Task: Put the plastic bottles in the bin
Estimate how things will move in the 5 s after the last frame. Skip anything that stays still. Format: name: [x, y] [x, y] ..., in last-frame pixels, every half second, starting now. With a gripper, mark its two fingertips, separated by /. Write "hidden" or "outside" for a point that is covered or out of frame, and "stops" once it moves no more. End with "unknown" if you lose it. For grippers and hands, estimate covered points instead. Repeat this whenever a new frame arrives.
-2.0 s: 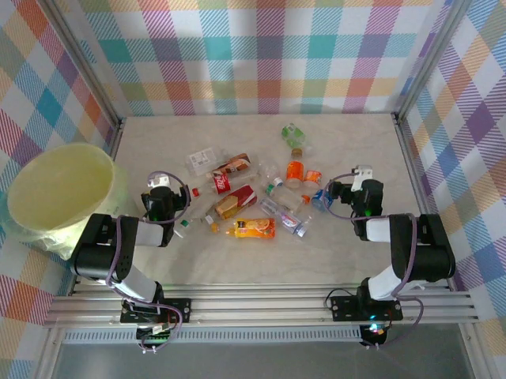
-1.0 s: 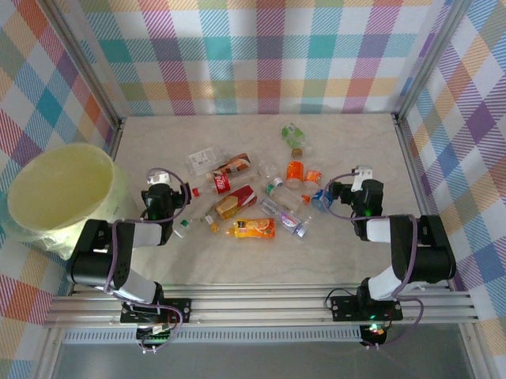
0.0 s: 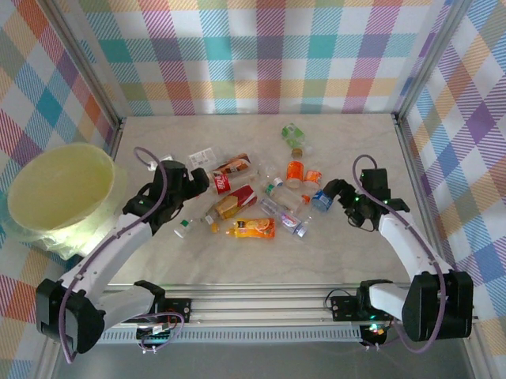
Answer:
blue-label water bottle: [320, 203] [320, 203] [320, 203] [322, 203] [313, 181] [287, 180] [249, 172] [208, 162] [168, 152] hidden hidden
robot's left gripper: [173, 188]/[200, 176] [172, 211]/[193, 192] [171, 214]/[190, 193] [182, 204]/[201, 185] [213, 191]/[231, 176] [260, 173]/[276, 170] [278, 176]/[289, 176] [259, 172]/[272, 171] [161, 146]/[182, 141] [63, 152]/[85, 139] [57, 180]/[69, 163]
robot's right gripper: [327, 192]/[345, 210] [311, 201]/[330, 219] [308, 205]/[325, 219] [312, 211]/[325, 220] [306, 187]/[319, 190] [276, 198]/[285, 194] [268, 197]/[274, 191] [267, 198]/[279, 188] [280, 184]/[302, 179] [287, 184]/[311, 181] [292, 189]/[316, 188]

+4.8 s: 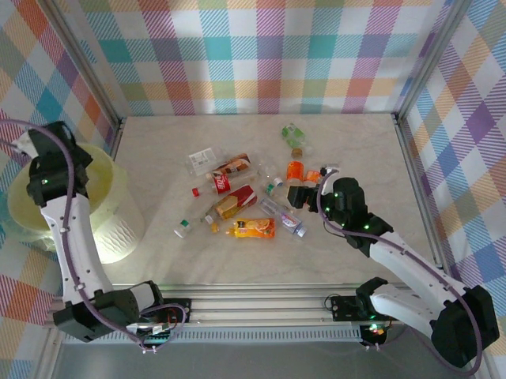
clear bottle with lilac label: [283, 216] [283, 216] [283, 216] [283, 216] [283, 216] [283, 216] [283, 217] [283, 217] [282, 214] [273, 199] [265, 187]
robot's left gripper: [54, 170]/[70, 154] [80, 183]/[87, 166] [88, 185]/[94, 168] [87, 190]/[94, 167] [74, 183]/[87, 153] [107, 147]/[118, 125] [180, 142]/[193, 131] [227, 159]/[244, 150] [228, 171]/[247, 159] [255, 173]/[276, 167] [254, 173]/[275, 168]
robot's right gripper: [291, 187]/[315, 186] [293, 189]/[317, 190] [296, 191]/[320, 192] [299, 191]/[323, 195] [292, 205]/[316, 205] [287, 226]/[308, 222] [279, 227]/[297, 219] [282, 229]/[299, 222] [288, 222]/[299, 217] [277, 202]/[288, 200] [264, 204]/[272, 203]

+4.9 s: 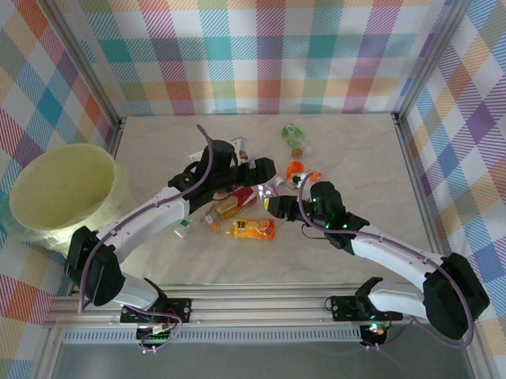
clear bottle with lilac label: [266, 186] [262, 187] [243, 182] [202, 166] [161, 150] [109, 162] [70, 176] [79, 193] hidden hidden hidden
robot's left gripper: [252, 174]/[274, 169] [256, 176]/[269, 172] [251, 175]/[262, 171] [223, 164]/[235, 160] [144, 135]/[160, 130] [54, 131]/[74, 123] [39, 173]/[54, 162] [67, 194]/[77, 182] [66, 197]/[81, 175] [52, 189]/[72, 159] [104, 153]/[125, 129]
robot's right gripper: [266, 202]/[275, 201] [262, 204]/[270, 203] [257, 207]/[270, 202] [264, 209]/[283, 197] [274, 200]/[298, 191] [272, 198]/[297, 191] [272, 198]/[297, 190] [273, 199]/[298, 192] [273, 199]/[298, 192] [273, 199]/[298, 192] [274, 201]/[299, 196]

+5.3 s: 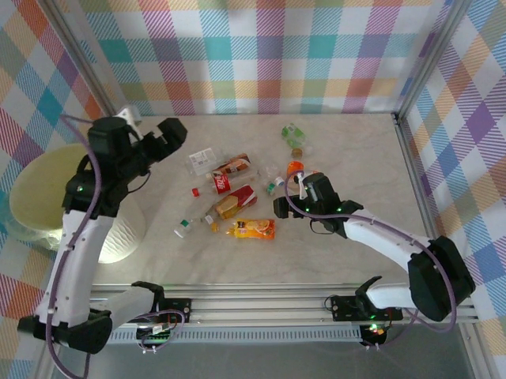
clear bottle with green neck band: [285, 196] [283, 197] [282, 198] [282, 198] [281, 200] [278, 184] [271, 173] [259, 170] [246, 168] [232, 167] [187, 162]
robot's left gripper: [156, 143]/[180, 126] [180, 151]/[207, 137] [177, 151]/[204, 137] [176, 153]/[203, 140] [178, 155]/[205, 141] [190, 157]/[216, 145] [214, 165]/[237, 154] [240, 169]/[263, 163] [251, 170]/[266, 165] [236, 166]/[251, 162] [188, 155]/[207, 150]
robot's right gripper: [277, 204]/[302, 200] [279, 204]/[304, 198] [273, 202]/[296, 191] [274, 209]/[294, 199] [277, 211]/[293, 203] [279, 203]/[293, 197] [268, 185]/[282, 181] [255, 182]/[267, 180] [247, 185]/[257, 181] [244, 188]/[258, 178] [260, 181]/[285, 171]

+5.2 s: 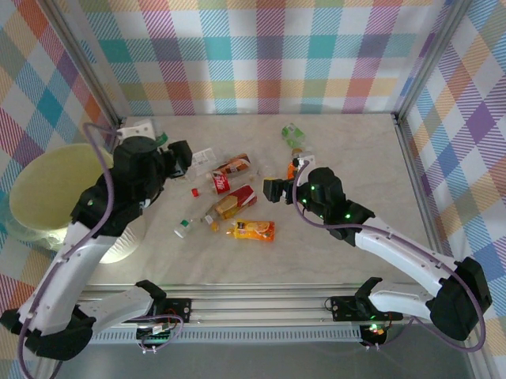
clear bottle with green neck band: [161, 159] hidden hidden [49, 188] hidden hidden hidden hidden hidden hidden hidden
robot's left gripper: [162, 150]/[182, 145] [86, 143]/[112, 135] [35, 179]/[58, 167] [34, 208]/[51, 193] [28, 214]/[50, 193] [39, 187]/[66, 162] [106, 155]/[135, 133] [177, 142]/[199, 126] [193, 142]/[215, 128] [191, 145]/[214, 131] [191, 148]/[214, 133]
robot's right gripper: [266, 179]/[292, 173] [269, 183]/[295, 177] [267, 180]/[294, 174] [269, 179]/[296, 173] [270, 178]/[297, 173] [271, 177]/[299, 172] [288, 176]/[314, 180] [302, 183]/[325, 194] [303, 182]/[320, 191] [301, 190]/[315, 197] [308, 193]/[315, 197]

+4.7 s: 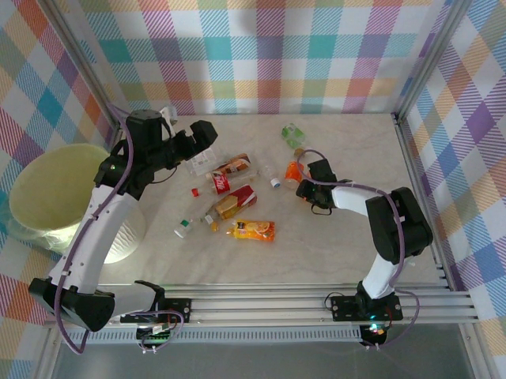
orange-label bottle with orange cap: [314, 182] [318, 186] [312, 176] [294, 168] [268, 173] [247, 180] [243, 182] [238, 182] [214, 176] [148, 145] [99, 161]
robot's left gripper: [191, 147]/[214, 132] [192, 149]/[215, 135] [206, 154]/[227, 142] [220, 165]/[238, 155] [240, 167]/[257, 159] [237, 176]/[257, 167] [243, 183]/[259, 177] [237, 184]/[250, 178] [220, 178]/[232, 171] [153, 142]/[169, 133] [65, 153]/[85, 142]
robot's right gripper: [303, 191]/[316, 197] [308, 195]/[315, 197] [305, 193]/[313, 194] [288, 186]/[295, 185] [261, 195]/[268, 193] [247, 202]/[253, 199] [248, 206]/[253, 202] [247, 213]/[262, 200] [263, 207]/[286, 195] [276, 201]/[303, 196] [284, 204]/[312, 202]

